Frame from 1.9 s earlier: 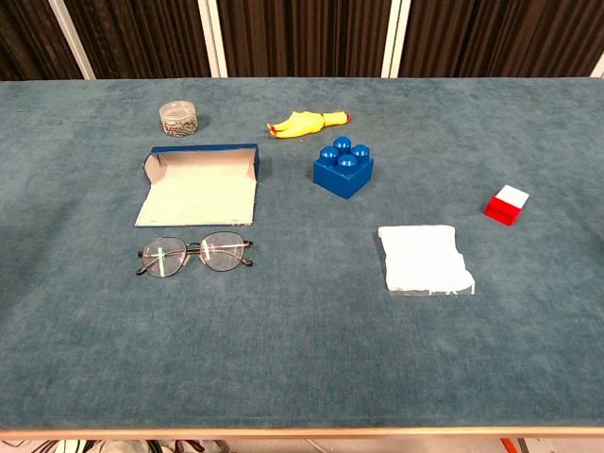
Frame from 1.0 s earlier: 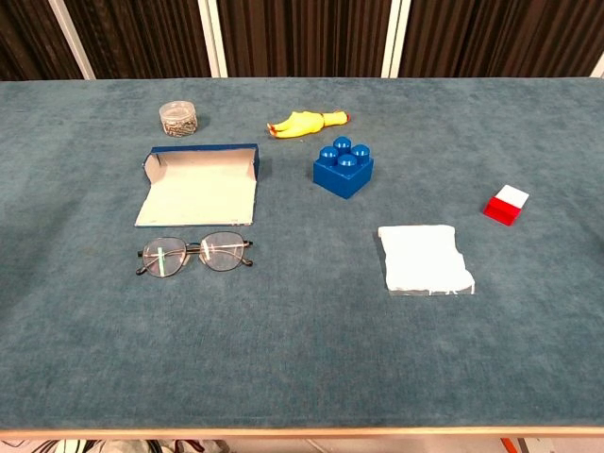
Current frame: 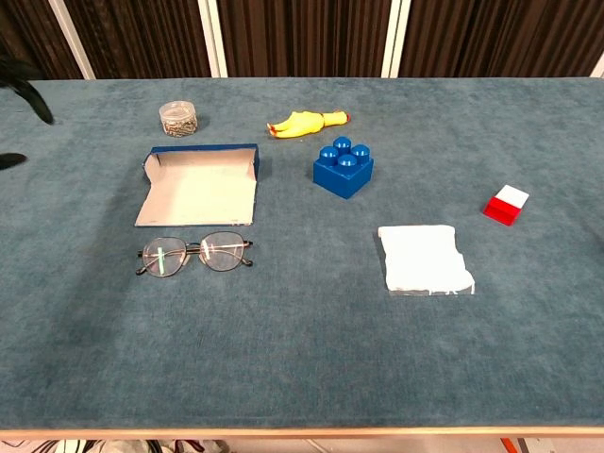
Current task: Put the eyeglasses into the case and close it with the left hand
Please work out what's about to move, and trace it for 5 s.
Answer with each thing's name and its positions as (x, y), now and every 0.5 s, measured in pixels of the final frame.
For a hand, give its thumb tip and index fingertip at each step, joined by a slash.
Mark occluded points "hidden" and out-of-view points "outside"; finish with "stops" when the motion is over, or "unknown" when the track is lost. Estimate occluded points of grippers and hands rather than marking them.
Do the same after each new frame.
thin-framed eyeglasses: (194, 254) (194, 254) (194, 254) (194, 254) (194, 254) (194, 254) (193, 252) (192, 251) (190, 247) (192, 232) (194, 194)
five-fingered robot hand: (25, 158)/(51, 122) (130, 188)/(146, 168) (168, 231)/(178, 215) (176, 240)/(183, 226) (185, 248)/(192, 236) (190, 247)/(193, 240) (191, 245)/(193, 240) (191, 245)/(194, 240) (192, 242)/(194, 237) (188, 226)/(191, 222) (189, 190)/(192, 185)

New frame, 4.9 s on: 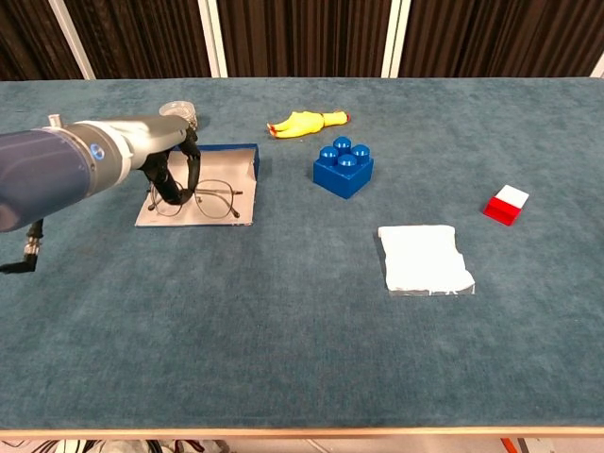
thin-framed eyeglasses: (193, 198) (196, 177) (199, 170) (199, 172) (205, 174) stops
five-fingered robot hand: (189, 193)/(192, 189) (192, 176)/(195, 170) (193, 170)/(197, 163) (196, 172)/(199, 165) (202, 174)/(206, 167) (205, 177)/(208, 168) (218, 167)/(220, 152) (187, 167)/(187, 151) (169, 194)/(161, 185) (178, 222)/(166, 216) (189, 228)/(178, 220)

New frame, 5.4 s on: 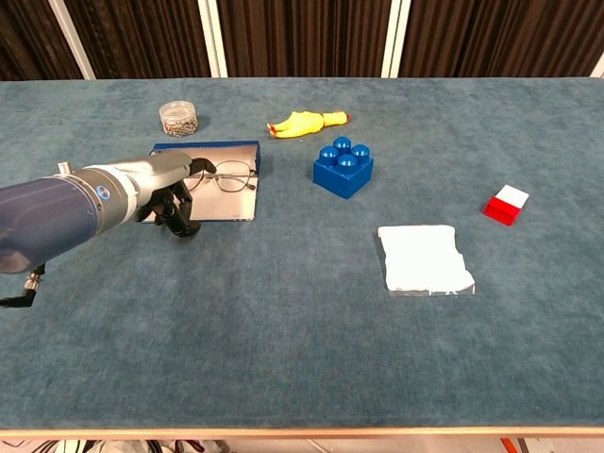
thin-framed eyeglasses: (209, 176) (206, 174) (205, 173) (204, 170) (204, 165) (206, 161) (212, 161) stops
five-fingered robot hand: (196, 227)/(185, 220) (193, 226)/(181, 219) (189, 223)/(177, 216) (192, 217)/(180, 211) (194, 210)/(183, 203) (198, 205)/(187, 199) (205, 216)/(198, 197) (191, 220)/(201, 146) (181, 225)/(201, 144) (182, 230)/(207, 152) (185, 226)/(210, 160)

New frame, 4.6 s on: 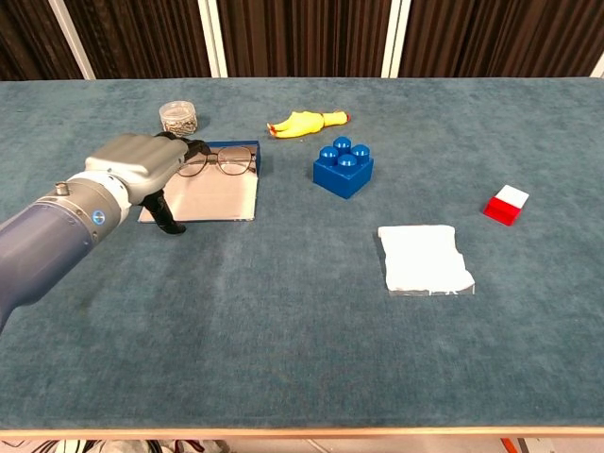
thin-framed eyeglasses: (212, 161) (213, 159) (216, 152) (217, 151) (217, 151) (217, 151) (208, 163) (201, 172) hidden hidden hidden
blue glasses case: (202, 181) (203, 178) (205, 166) (206, 159) (207, 159) (207, 159) (196, 167) (185, 175) (183, 176) (186, 176) (191, 177)
five-fingered robot hand: (183, 229)/(209, 154) (185, 225)/(210, 161) (185, 208)/(207, 166) (180, 191)/(197, 157) (179, 191)/(191, 168) (177, 192)/(187, 177) (159, 184)/(167, 167) (146, 174)/(151, 158) (147, 167)/(151, 151) (156, 164)/(160, 147) (166, 163)/(171, 146)

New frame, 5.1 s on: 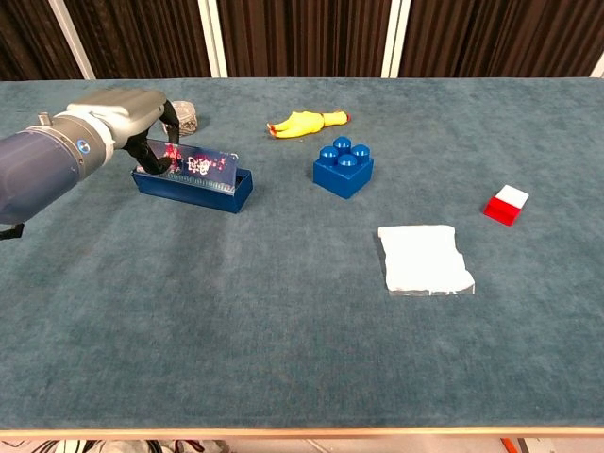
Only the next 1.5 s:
five-fingered robot hand: (168, 162)/(174, 146) (175, 166)/(185, 148) (157, 152)/(175, 105) (147, 143)/(169, 79)

